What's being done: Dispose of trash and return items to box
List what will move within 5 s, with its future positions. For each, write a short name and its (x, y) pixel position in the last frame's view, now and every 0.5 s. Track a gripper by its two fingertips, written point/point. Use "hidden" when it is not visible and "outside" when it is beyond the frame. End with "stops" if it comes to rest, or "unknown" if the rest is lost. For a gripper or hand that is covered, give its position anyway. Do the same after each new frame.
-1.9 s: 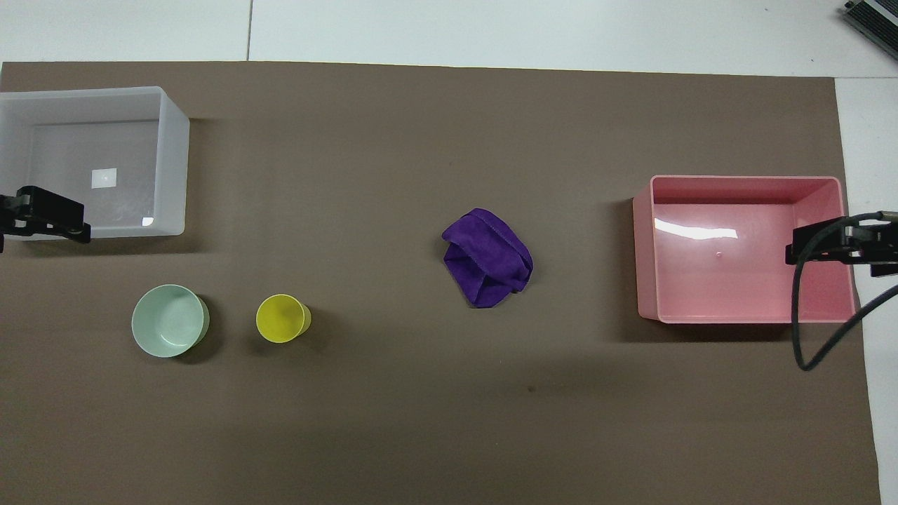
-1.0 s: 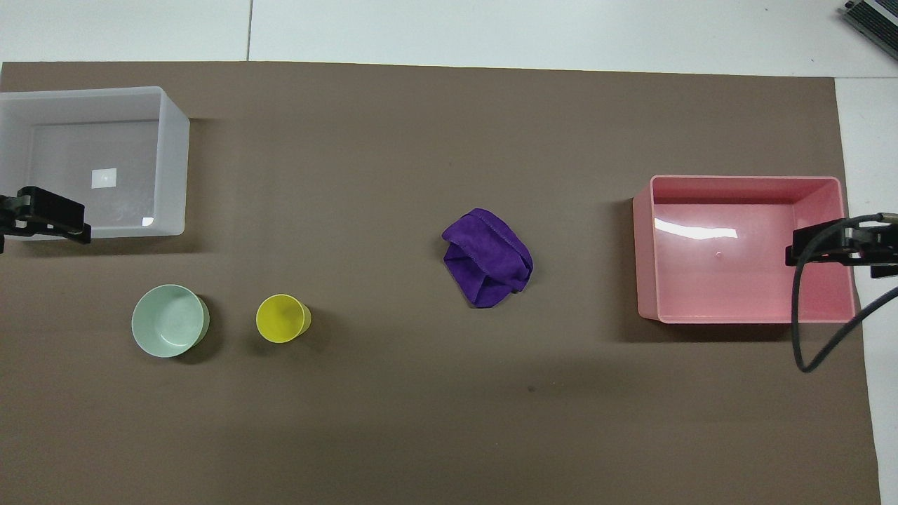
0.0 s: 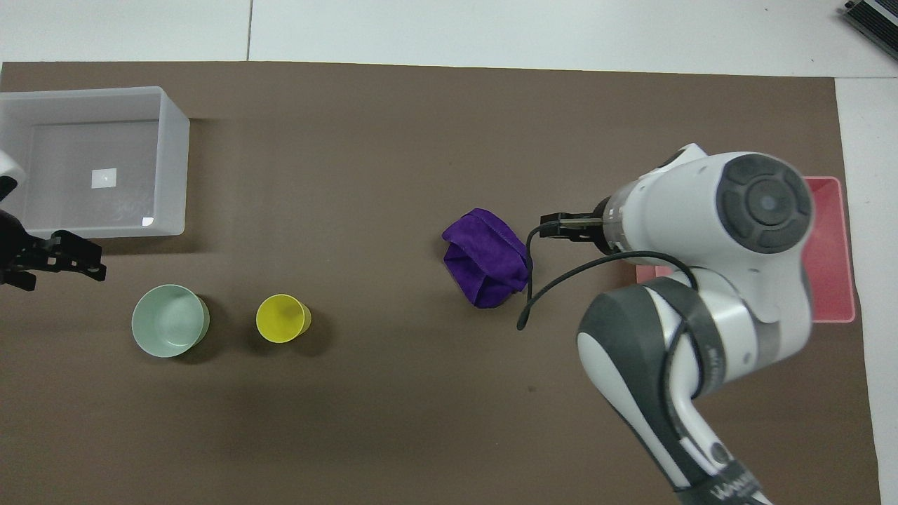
purple cloth: (487, 258) (487, 258) (485, 257) (490, 254) (535, 235) (674, 233) (748, 241) (751, 253) (723, 258) (718, 261) (718, 263)
pale green bowl: (170, 320) (170, 320) (170, 320) (167, 326) (142, 339) (73, 274) (43, 210) (58, 175) (101, 180) (109, 181) (109, 181)
robot's left gripper: (97, 273)/(31, 283) (123, 319)/(72, 325) (158, 343)/(111, 348) (153, 349)/(138, 351) (122, 349)/(121, 349) (41, 300)/(40, 300) outside (53, 182)/(52, 183) (78, 182)/(58, 187) (51, 175)/outside (174, 253)/(115, 267)
robot's right gripper: (613, 233)/(554, 230) (516, 238)/(465, 238) (499, 240)/(454, 243) (481, 242)/(474, 241) (527, 225)/(522, 224) (697, 220)/(691, 218) (790, 232)/(784, 231) (753, 244)/(748, 244) (753, 251)/(723, 249) (734, 230)/(680, 224) (772, 233)/(706, 223)

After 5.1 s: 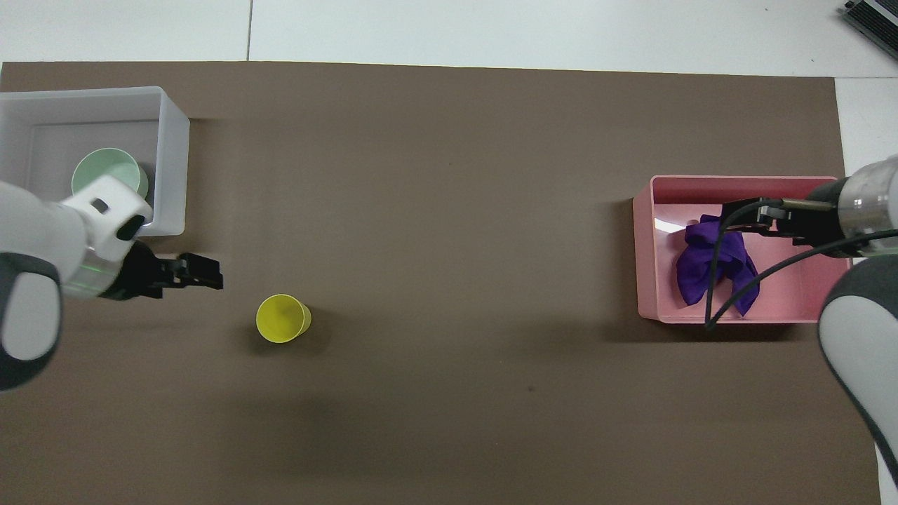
yellow cup: (283, 318) (283, 318) (276, 325) (176, 279) (58, 209) (77, 171) (90, 180) (98, 188) stops
robot's left gripper: (218, 281)/(162, 290) (269, 322)/(234, 326) (254, 322)/(252, 322) (153, 280)/(151, 281) outside (63, 189)/(61, 191) (75, 196)/(68, 200) (63, 162)/(13, 185) (60, 190)/outside (118, 222)/(42, 232) (124, 251)/(44, 258)
robot's right gripper: (796, 235)/(726, 224) (881, 256)/(799, 241) (893, 259)/(810, 248) (894, 261)/(811, 250) (892, 264)/(809, 253) outside/(819, 256) (891, 275)/(808, 264) (877, 275)/(798, 263) (883, 276)/(804, 263) stops

